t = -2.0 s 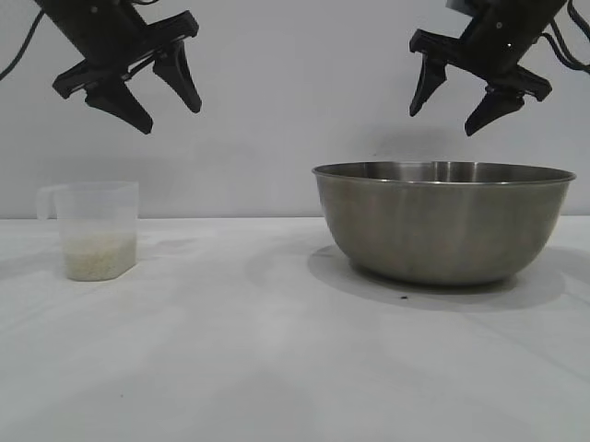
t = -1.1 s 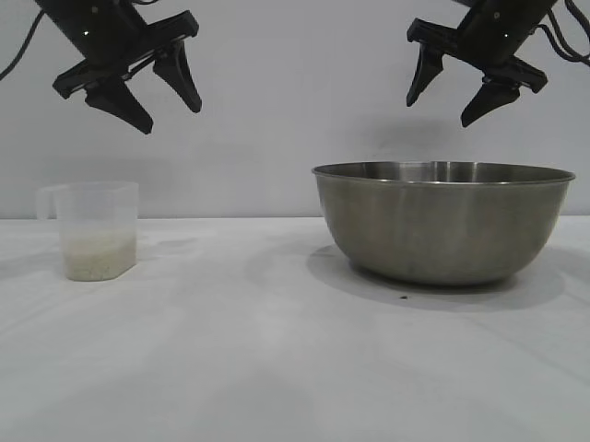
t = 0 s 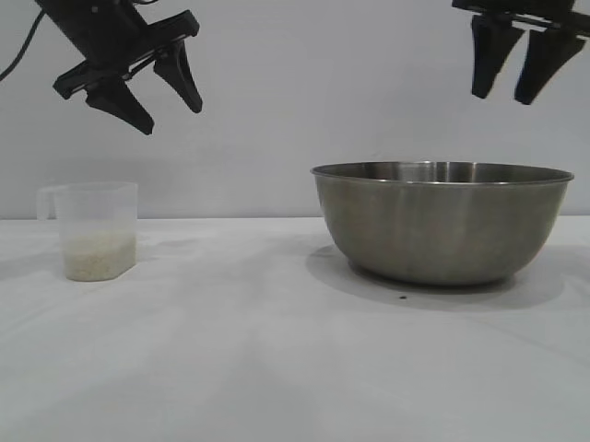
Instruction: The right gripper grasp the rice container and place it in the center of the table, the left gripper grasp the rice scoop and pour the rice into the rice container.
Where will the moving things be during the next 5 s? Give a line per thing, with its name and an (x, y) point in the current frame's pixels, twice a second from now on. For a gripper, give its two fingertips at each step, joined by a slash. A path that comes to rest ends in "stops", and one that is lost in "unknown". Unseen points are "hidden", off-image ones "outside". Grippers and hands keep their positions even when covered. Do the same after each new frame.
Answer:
stainless steel bowl: (443, 222) (443, 222) (443, 222) (443, 222) (414, 219) (318, 229) stops
right gripper: (479, 96)/(523, 102) (497, 121)/(547, 126) (498, 181)/(550, 185) (521, 214)/(538, 215) (501, 209)/(515, 211) (423, 205)/(434, 206) (412, 207)/(439, 214) outside outside outside outside

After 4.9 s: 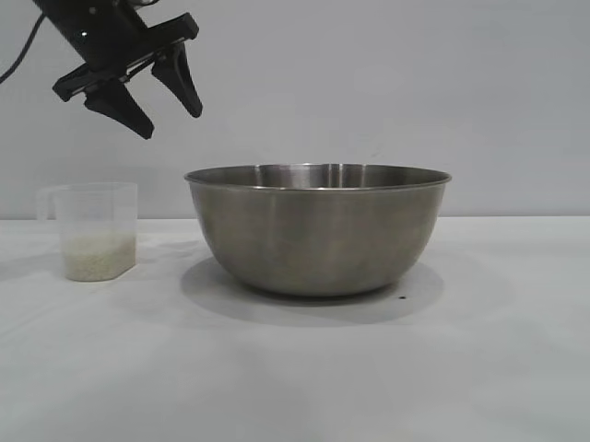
left gripper: (149, 136)/(198, 115) (149, 137)/(198, 116) (148, 142)/(197, 121) (148, 146)/(197, 126) (131, 89)/(180, 68) (60, 40)/(116, 20) (0, 32)/(13, 13) outside outside outside outside

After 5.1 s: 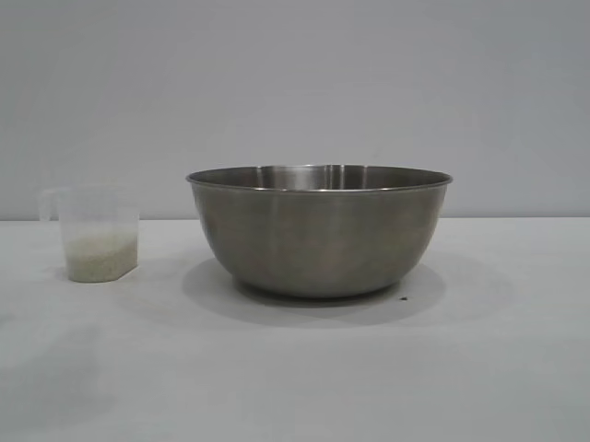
clear plastic measuring cup: (95, 231) (95, 231) (95, 231) (95, 231) (95, 231) (95, 231) (100, 230) (112, 224) (123, 217) (148, 145) (203, 75)
white rice: (100, 258) (100, 258) (100, 258) (100, 258) (100, 258) (100, 258) (103, 257) (114, 250) (125, 243) (150, 170) (204, 100)
left gripper: outside outside (11, 193)/(0, 189) (15, 198)/(12, 164) (33, 206)/(33, 177) (47, 216)/(44, 193) (66, 203)/(62, 201) (88, 197)/(83, 194) (109, 190)/(103, 187) (136, 118)/(128, 113) (197, 39)/(187, 32)

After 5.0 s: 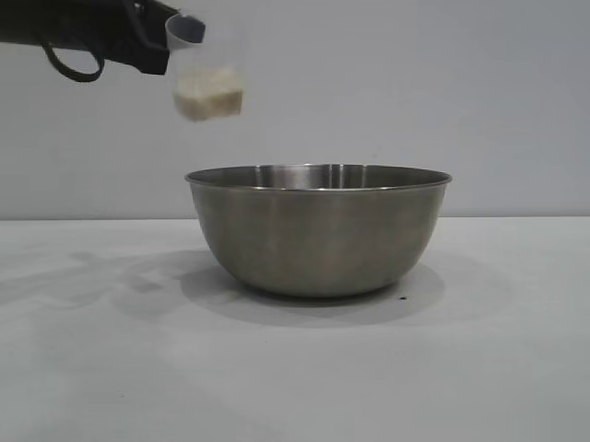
clear plastic measuring cup: (207, 69) (234, 73) (260, 77) (276, 81) (280, 87) (295, 91) (291, 96) (289, 87) (295, 50) (245, 39) (172, 62)
white rice: (208, 95) (231, 98) (253, 102) (266, 104) (277, 116) (311, 149) hidden hidden hidden hidden hidden
left gripper: (202, 32)/(192, 26) (240, 31)/(235, 22) (278, 31)/(278, 18) (298, 35)/(302, 23) (308, 42)/(313, 30) (332, 42)/(338, 31) (333, 47)/(341, 36) (333, 42)/(341, 32) (316, 12)/(322, 8) (236, 49)/(239, 41) (183, 43)/(185, 36)

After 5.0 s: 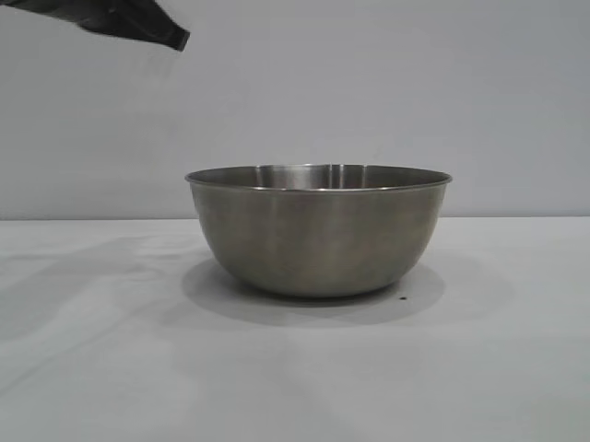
clear plastic measuring cup: (172, 62) (132, 114) (116, 164) (100, 213) (103, 232) (112, 234) stops
left gripper: (183, 43)/(185, 36) (138, 87)/(134, 82) (121, 135)/(116, 130) (104, 183)/(97, 179) (98, 206)/(85, 198) (89, 211)/(64, 191) (48, 224)/(52, 198) (19, 209)/(0, 172) (2, 241)/(0, 198) (10, 242)/(0, 195) outside

